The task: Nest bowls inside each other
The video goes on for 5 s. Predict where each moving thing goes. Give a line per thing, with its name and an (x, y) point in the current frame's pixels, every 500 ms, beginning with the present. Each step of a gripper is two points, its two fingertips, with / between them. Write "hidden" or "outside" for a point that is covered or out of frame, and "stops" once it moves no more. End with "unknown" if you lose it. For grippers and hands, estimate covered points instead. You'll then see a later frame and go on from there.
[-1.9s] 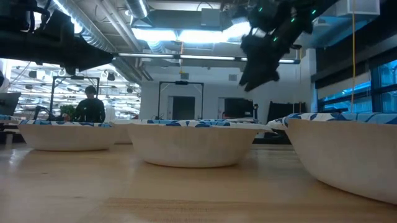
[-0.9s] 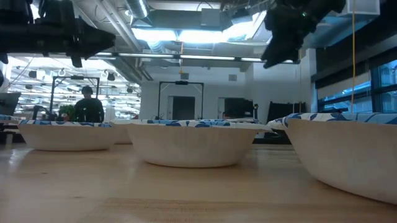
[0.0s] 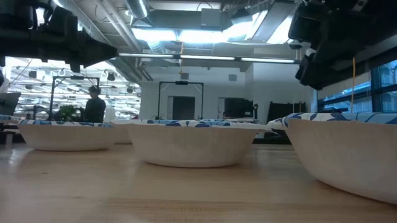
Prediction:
paper bowl with blue pattern: (372, 157) (372, 157) (372, 157) (372, 130) (361, 153) (361, 154) (355, 143) (350, 131) (321, 125) (276, 121) (232, 118)
stack of paper bowls: (227, 136) (227, 136) (227, 136) (227, 136) (218, 135) stops
robot's left gripper: (115, 56)/(117, 52) (115, 63)/(116, 60) (116, 62)/(117, 58) (116, 63)/(116, 59) stops
robot's right gripper: (319, 63)/(305, 82) (314, 21)/(299, 52) (320, 15)/(305, 49) (348, 106)/(333, 127) (336, 96)/(321, 112) (366, 118)/(350, 130) (388, 146)/(378, 151) (372, 138)/(371, 138) (301, 89)/(301, 89) (242, 82)/(242, 83) (244, 112)/(244, 112)

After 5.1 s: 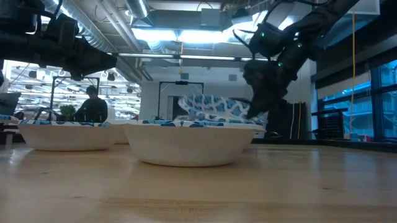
paper bowl with blue pattern: (223, 117) (227, 124) (227, 127) stops
stack of paper bowls: (218, 135) (229, 136) stops
robot's left gripper: (116, 65)/(116, 61) (115, 66)/(116, 62) (115, 66)/(116, 62) (113, 76)/(115, 73) (115, 77)/(117, 75) (127, 49)/(130, 46) (126, 52)/(131, 46) (127, 56)/(132, 48) (135, 77)/(141, 75) (135, 104)/(142, 104) (130, 123)/(137, 125)
robot's right gripper: (249, 118)/(249, 118) (240, 102)/(242, 105) (233, 82)/(237, 86) (238, 59)/(240, 63) (259, 37)/(261, 44) (260, 39)/(261, 46) (262, 43)/(263, 49) (264, 47)/(265, 53) stops

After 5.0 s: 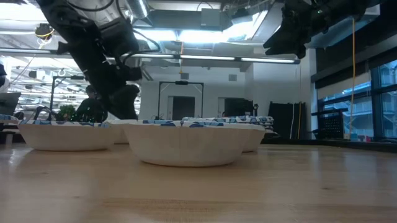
paper bowl with blue pattern: (140, 132) (139, 132) (138, 132) (138, 132) (137, 132) (137, 132) (140, 127) (144, 115) (167, 79) (202, 80) (218, 93)
robot's left gripper: (130, 123)/(137, 125) (128, 123)/(135, 126) (128, 126)/(134, 128) (129, 127)/(133, 127) (131, 127)/(132, 128) (135, 128)/(135, 128) (145, 120)/(145, 120) (153, 96)/(153, 96) (174, 53)/(174, 53) (201, 61)/(201, 61) (233, 78)/(233, 78)
robot's right gripper: (264, 47)/(265, 53) (264, 47)/(265, 53) (264, 47)/(265, 53) (264, 47)/(265, 53) (264, 47)/(266, 53) (266, 51)/(268, 57) (266, 52)/(268, 57) (267, 53)/(268, 58) stops

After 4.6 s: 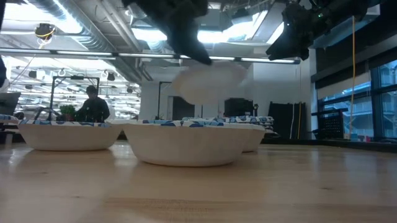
paper bowl with blue pattern: (228, 129) (227, 130) (223, 130) (216, 129) stops
paper bowl with blue pattern: (210, 82) (220, 96) (222, 107) (214, 116) (214, 121) (215, 125) stops
paper bowl with blue pattern: (188, 142) (188, 142) (188, 142) (188, 142) (188, 142) (188, 142) (188, 142) (187, 142) (185, 142) (196, 127) (215, 101)
stack of paper bowls: (228, 136) (228, 136) (223, 136) (216, 135) stops
robot's left gripper: (210, 64)/(210, 64) (232, 83)/(232, 83) (223, 94)/(223, 94) (221, 102)/(222, 101) (220, 98)/(220, 95) (211, 102)/(209, 100) (207, 123)/(205, 124) (205, 134)/(202, 133) (205, 134)/(203, 134) (198, 130)/(198, 130) (206, 87)/(206, 87)

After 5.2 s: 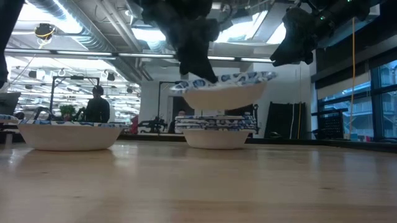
paper bowl with blue pattern: (223, 91) (222, 98) (219, 107) (216, 121) (216, 125) stops
paper bowl with blue pattern: (69, 136) (69, 136) (69, 136) (69, 136) (69, 136) (69, 136) (69, 135) (71, 132) (73, 129) (76, 131) (81, 135)
robot's left gripper: (214, 82)/(214, 82) (204, 92)/(204, 92) (203, 103)/(203, 103) (200, 112)/(201, 111) (199, 104)/(203, 102) (176, 76)/(178, 74) (139, 89)/(138, 88) (113, 120)/(109, 120) (110, 127)/(105, 128) (119, 127)/(114, 128) (131, 112)/(128, 113)

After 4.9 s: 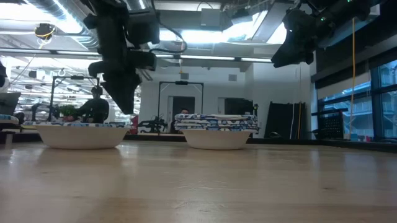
robot's left gripper: (131, 113)/(128, 114) (115, 114)/(111, 116) (103, 121)/(98, 122) (97, 128)/(93, 130) (98, 127)/(93, 129) (102, 127)/(99, 129) (112, 124)/(110, 126) (113, 123)/(110, 125) (109, 124)/(106, 125) (104, 127)/(101, 129) (107, 127)/(104, 129)

